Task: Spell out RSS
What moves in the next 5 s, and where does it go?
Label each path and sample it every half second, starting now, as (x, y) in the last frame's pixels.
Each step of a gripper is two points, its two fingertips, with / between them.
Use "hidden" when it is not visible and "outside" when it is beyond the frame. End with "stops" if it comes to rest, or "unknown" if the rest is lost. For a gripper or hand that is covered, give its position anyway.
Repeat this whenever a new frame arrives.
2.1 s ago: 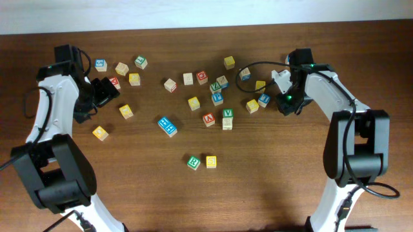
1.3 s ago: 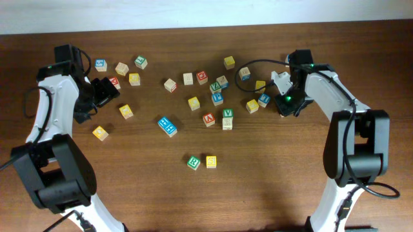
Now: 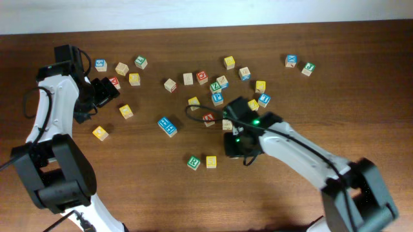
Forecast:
green R block: (194, 162) (194, 162) (194, 162) (194, 162) (194, 162) (194, 162) (194, 162) (194, 162) (196, 164) (201, 167) (201, 168)
robot's left gripper: (89, 116)/(114, 97) (89, 116)/(114, 97) (89, 116)/(114, 97) (89, 116)/(114, 97) (89, 116)/(114, 97) (129, 132)/(155, 118) (180, 127)/(180, 127) (172, 157)/(172, 157) (183, 160)/(183, 160) (193, 165)/(193, 165) (193, 167)/(193, 167)
robot's right gripper: (229, 152)/(236, 151) (224, 161)/(232, 161) (222, 163)/(232, 161) (231, 150)/(244, 148) (269, 122)/(305, 123) (275, 127)/(294, 130) (264, 134)/(286, 139) (253, 143)/(258, 144) (246, 151)/(246, 151) (239, 158)/(239, 158) (233, 161)/(234, 161)

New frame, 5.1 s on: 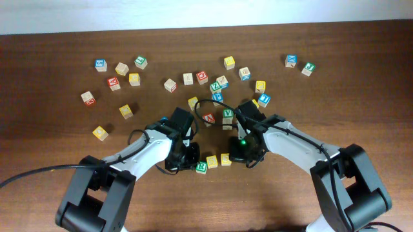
robot's left gripper: (193, 166)/(193, 166) (194, 164)/(194, 164) (186, 176)/(186, 176) (199, 180)/(199, 180) (201, 174)/(201, 174) (202, 175)/(202, 175) (195, 165)/(195, 165) (197, 163)/(197, 163) (186, 164)/(186, 164) (129, 137)/(160, 123) (129, 137)/(160, 123)
robot's right gripper: (232, 159)/(232, 159) (230, 157)/(230, 157) (231, 157)/(231, 157) (231, 157)/(231, 157) (231, 157)/(231, 157) (231, 157)/(231, 157) (230, 159)/(230, 159) (230, 160)/(231, 160) (235, 157)/(238, 157) (278, 181)/(310, 182) (290, 176)/(323, 176)

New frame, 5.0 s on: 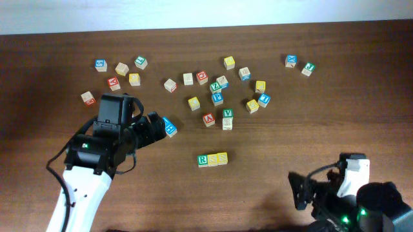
robot's left gripper: (129, 137)/(160, 123) (129, 137)/(160, 123) (129, 137)/(160, 123) (129, 137)/(160, 123) (129, 137)/(160, 123) (129, 137)/(160, 123) (120, 137)/(151, 121) (104, 152)/(141, 152) (108, 143)/(145, 146) (105, 148)/(140, 147) (105, 148)/(140, 147)
robot's right gripper: (290, 176)/(323, 176) (284, 150)/(318, 140) (279, 142)/(312, 132) (286, 141)/(319, 137) stops

